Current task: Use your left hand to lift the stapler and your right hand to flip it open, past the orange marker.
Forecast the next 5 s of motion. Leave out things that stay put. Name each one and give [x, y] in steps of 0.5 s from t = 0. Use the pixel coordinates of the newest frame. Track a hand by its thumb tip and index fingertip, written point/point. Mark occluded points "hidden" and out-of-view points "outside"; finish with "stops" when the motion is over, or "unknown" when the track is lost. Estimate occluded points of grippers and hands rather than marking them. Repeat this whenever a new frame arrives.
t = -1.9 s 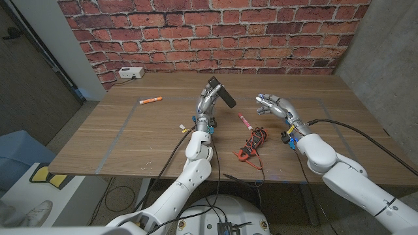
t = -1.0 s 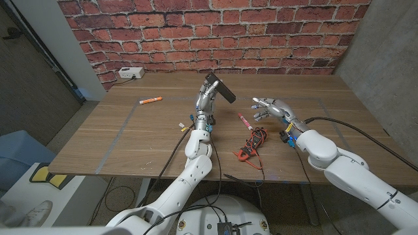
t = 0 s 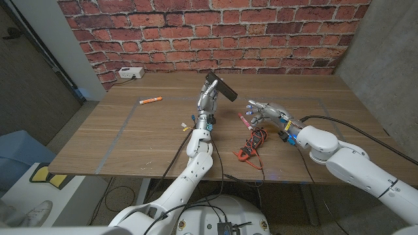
right hand: [250, 101]/[246, 106] [248, 101]/[243, 107] [246, 100]/[240, 108] [246, 100]/[240, 108] [246, 100]/[240, 109] [246, 100]/[241, 107] [246, 100]/[240, 106] [245, 99]/[239, 107] [246, 98]/[237, 107] [246, 96]/[235, 106] [246, 94]/[233, 104]

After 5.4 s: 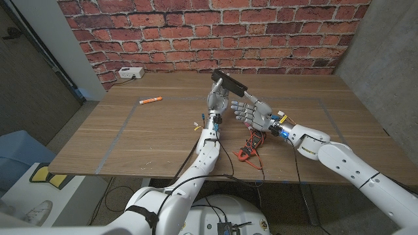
robot's right hand: [237, 95] [236, 94] [235, 92] [235, 90] stops

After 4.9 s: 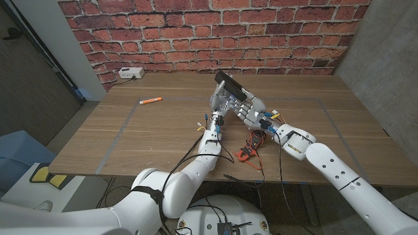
black stapler: [231, 86] [232, 86] [233, 86] [234, 86] [234, 86] [234, 86] [234, 84] [236, 82] [238, 81] [239, 80] [242, 80]
left hand: [224, 81]/[221, 79] [225, 81]/[222, 79] [225, 80]/[223, 79] [226, 80]/[223, 79] [225, 80]/[223, 79] [223, 80]/[223, 78] [220, 79]/[222, 76] [219, 79]/[223, 74] [218, 80]/[222, 73] [216, 79]/[221, 71] [212, 78]/[219, 70]
right hand: [242, 89]/[230, 95] [242, 89]/[230, 95] [242, 89]/[230, 94] [242, 89]/[230, 94] [241, 89]/[232, 93] [241, 89]/[234, 92] [242, 89]/[236, 90] [244, 88]/[238, 89] [246, 86]/[240, 88] stops

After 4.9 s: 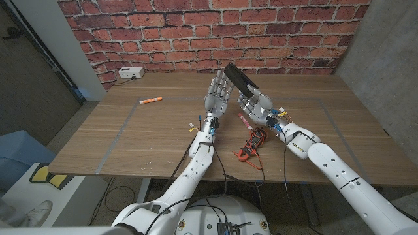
black stapler: [241, 80] [244, 81] [248, 81] [251, 82] [252, 84] [252, 86] [250, 87] [248, 89] [245, 91] [241, 92] [238, 93]
left hand: [214, 78]/[219, 70] [209, 77]/[216, 70] [206, 75]/[214, 69] [205, 73]/[213, 68] [202, 72]/[211, 66] [199, 71]/[208, 65] [199, 71]/[208, 65] [200, 71]/[208, 65] [202, 70]/[209, 65] [205, 70]/[211, 66] [208, 71]/[213, 66]
right hand: [248, 86]/[242, 87] [251, 86]/[246, 88] [254, 87]/[250, 87] [258, 88]/[256, 85] [259, 89]/[257, 85] [259, 90]/[257, 85] [257, 91]/[255, 86] [255, 93]/[253, 87] [252, 94]/[250, 88] [248, 96]/[247, 89] [245, 96]/[245, 89]

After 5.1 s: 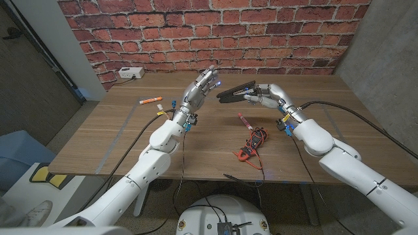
black stapler: [237, 93] [234, 95] [232, 96] [231, 96] [229, 97] [226, 98] [223, 99] [222, 99] stops
left hand: [209, 71]/[214, 66] [214, 72]/[219, 66] [217, 75]/[221, 68] [220, 78]/[224, 71] [224, 81]/[228, 74] [227, 85]/[231, 77] [231, 88]/[233, 79] [231, 90]/[234, 81] [231, 91]/[233, 82] [231, 92]/[231, 83] [231, 93]/[230, 83]
right hand: [244, 97]/[245, 89] [241, 98]/[242, 90] [240, 98]/[241, 90] [239, 98]/[240, 90] [237, 99]/[238, 91] [234, 101]/[235, 92] [231, 101]/[233, 92] [229, 101]/[231, 91] stops

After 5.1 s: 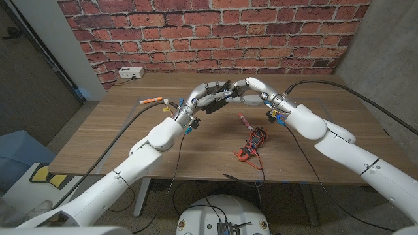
black stapler: [219, 98] [219, 99] [219, 98] [219, 97] [219, 96] [219, 96] [219, 97] [217, 98] [214, 97] [211, 96] [209, 96]
left hand: [231, 93]/[229, 84] [229, 93]/[227, 84] [228, 92]/[225, 84] [225, 90]/[222, 83] [222, 88]/[220, 81] [220, 87]/[217, 81] [214, 89]/[210, 82] [207, 90]/[202, 84] [200, 91]/[194, 85] [194, 92]/[187, 87] [189, 93]/[182, 88]
right hand: [226, 100]/[228, 90] [225, 101]/[227, 91] [226, 101]/[227, 91] [229, 101]/[228, 91] [232, 101]/[229, 92] [233, 101]/[230, 92] [236, 100]/[233, 91] [238, 99]/[235, 90] [237, 97]/[235, 88] [236, 96]/[234, 87] [235, 95]/[233, 86]

